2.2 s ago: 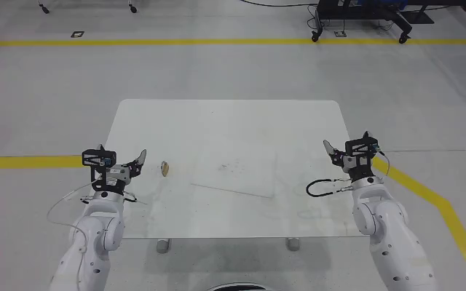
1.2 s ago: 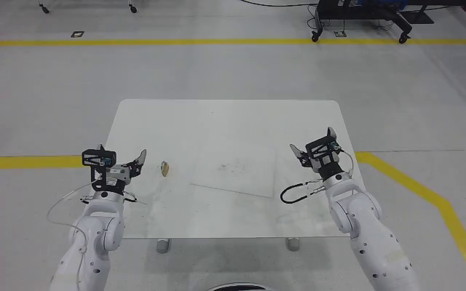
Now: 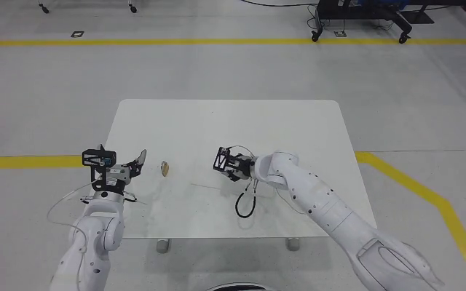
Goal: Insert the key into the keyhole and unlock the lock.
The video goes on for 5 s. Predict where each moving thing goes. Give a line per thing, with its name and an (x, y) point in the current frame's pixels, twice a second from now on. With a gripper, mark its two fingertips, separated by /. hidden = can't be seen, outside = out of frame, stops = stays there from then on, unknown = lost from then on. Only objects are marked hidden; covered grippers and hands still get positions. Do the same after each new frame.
small silver key: (224, 167) (232, 162) (240, 157) (245, 153) (236, 151) (225, 151) (220, 151) (225, 146) (227, 148) (226, 151) (225, 154)
robot's left gripper: (102, 147)/(150, 152) (102, 147)/(150, 152) (102, 147)/(150, 152) (98, 146)/(147, 151) (139, 131)/(148, 136) (200, 130)/(201, 134) (223, 140)/(225, 144) (224, 147)/(225, 150) (225, 148)/(225, 148) (226, 155)/(226, 155) (225, 156)/(225, 156)
robot's right gripper: (220, 175)/(226, 159) (221, 166)/(222, 165) (235, 153)/(235, 152) (245, 154)/(246, 153) (239, 150)/(239, 149) (230, 150)/(230, 150) (225, 149)/(225, 149) (228, 145)/(228, 145) (231, 149)/(231, 142) (229, 156)/(229, 146) (228, 154)/(228, 154)

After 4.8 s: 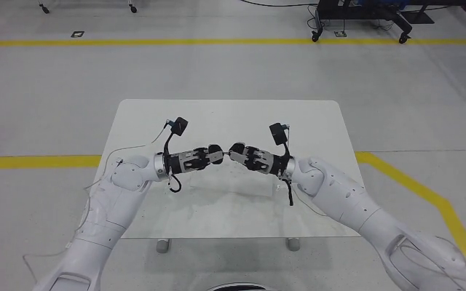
brass padlock: hidden hidden (165, 169) (165, 169) (165, 169) (169, 163) (177, 154) (187, 147) (193, 156) (205, 157) (209, 154)
small silver key: (226, 154) (225, 156) (232, 146) (232, 146) (232, 146) (232, 146) (232, 146) (231, 147) (229, 146) (234, 142) (239, 139)
robot's left gripper: (224, 154)/(224, 155) (223, 152)/(224, 155) (170, 140)/(186, 159) (148, 163)/(178, 178) (161, 164)/(170, 168) (167, 165)/(167, 165) (181, 144)/(181, 144) (186, 140)/(186, 140) (192, 155)/(192, 155) (213, 155)/(213, 155) (217, 151)/(217, 151)
robot's right gripper: (229, 155)/(229, 150) (227, 156)/(227, 156) (234, 147)/(234, 147) (234, 147)/(234, 147) (234, 147)/(234, 147) (234, 147)/(234, 147) (234, 147)/(234, 147) (234, 147)/(234, 147) (229, 149)/(229, 149) (236, 143)/(237, 143) (241, 140)/(241, 140)

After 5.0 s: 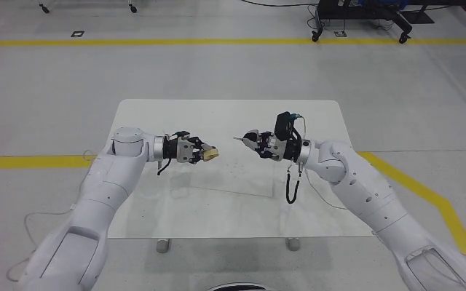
brass padlock: (209, 154) (221, 156) (224, 156) (227, 156) stops
small silver key: (239, 139) (240, 145) (239, 150) (239, 155) (238, 159) stops
robot's left gripper: (217, 151)/(217, 151) (225, 155)/(225, 154) (230, 154)/(230, 153) (232, 156)/(232, 156) stops
robot's right gripper: (241, 140)/(241, 140) (240, 146)/(240, 145) (243, 160)/(243, 159) (240, 161)/(240, 160) (240, 161)/(240, 160) (242, 160)/(242, 160) (241, 162)/(241, 161) (243, 159)/(243, 159) (242, 159)/(242, 159) (239, 162)/(238, 162) (245, 160)/(245, 159)

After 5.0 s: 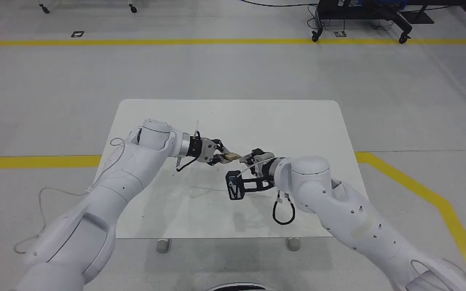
brass padlock: (230, 156) (230, 157) (230, 158) (229, 159) (229, 159) (229, 159) (229, 160) (228, 160) (227, 142) stops
small silver key: (240, 159) (239, 159) (238, 159) (236, 160) (237, 159) (237, 160) (237, 161) (235, 158) (244, 154) (250, 151) (251, 149)
robot's left gripper: (233, 157)/(234, 156) (234, 158)/(234, 158) (234, 158)/(234, 157) (234, 159)/(234, 159) (234, 159)/(234, 159) (234, 159)/(234, 159) (235, 161)/(235, 160) (235, 159)/(236, 159) (225, 133)/(225, 133) (225, 137)/(225, 137) (226, 141)/(226, 140)
robot's right gripper: (245, 160)/(245, 159) (242, 161)/(242, 160) (243, 160)/(243, 159) (241, 160)/(241, 160) (243, 160)/(243, 160) (243, 161)/(243, 160) (240, 161)/(240, 161) (238, 161)/(238, 160) (250, 154)/(250, 154) (249, 155)/(249, 154) (255, 147)/(255, 147)

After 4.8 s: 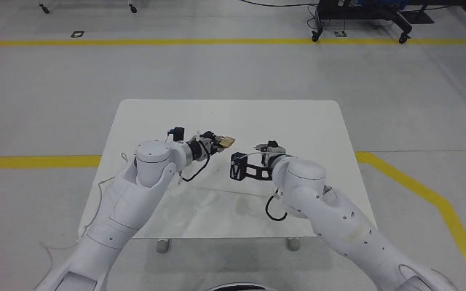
brass padlock: (225, 141) (232, 144) (234, 143) (231, 133) (232, 129) (234, 128) (237, 127) (241, 128) (243, 129) stops
small silver key: (257, 148) (242, 150) (245, 148) (250, 142) (247, 138) (250, 136) stops
robot's left gripper: (223, 139)/(223, 139) (231, 142)/(231, 142) (237, 142)/(237, 142) (234, 133)/(234, 133) (230, 125)/(230, 125) (230, 123)/(230, 123) (239, 124)/(239, 124) (241, 125)/(241, 125) (243, 126)/(243, 126) stops
robot's right gripper: (262, 149)/(262, 148) (247, 150)/(247, 150) (252, 147)/(252, 147) (257, 138)/(257, 137) (252, 138)/(252, 138) (256, 133)/(256, 133) stops

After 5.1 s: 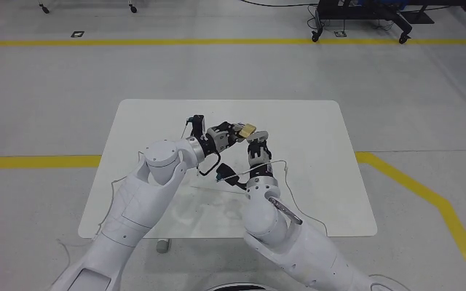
brass padlock: (245, 129) (241, 128) (238, 126) (234, 126) (234, 132) (234, 138) (238, 145) (240, 149) (241, 151) (243, 152) (245, 148)
small silver key: (252, 133) (250, 131) (247, 129) (245, 129) (244, 137) (243, 144) (246, 152) (248, 157) (249, 159) (252, 159) (254, 154)
robot's left gripper: (245, 127)/(245, 126) (245, 127)/(245, 127) (243, 126)/(244, 126) (231, 120)/(231, 120) (231, 129)/(231, 129) (235, 135)/(235, 135) (239, 141)/(239, 141) (242, 147)/(242, 147) (242, 147)/(242, 147) (243, 148)/(243, 148) (244, 144)/(244, 143)
robot's right gripper: (258, 133)/(258, 133) (262, 137)/(257, 128) (264, 140)/(259, 127) (267, 142)/(268, 139) (258, 155)/(258, 154) (243, 173)/(243, 172) (245, 170)/(245, 170) (245, 169)/(245, 169) (245, 170)/(245, 169) (249, 166)/(249, 166) (253, 165)/(257, 153)

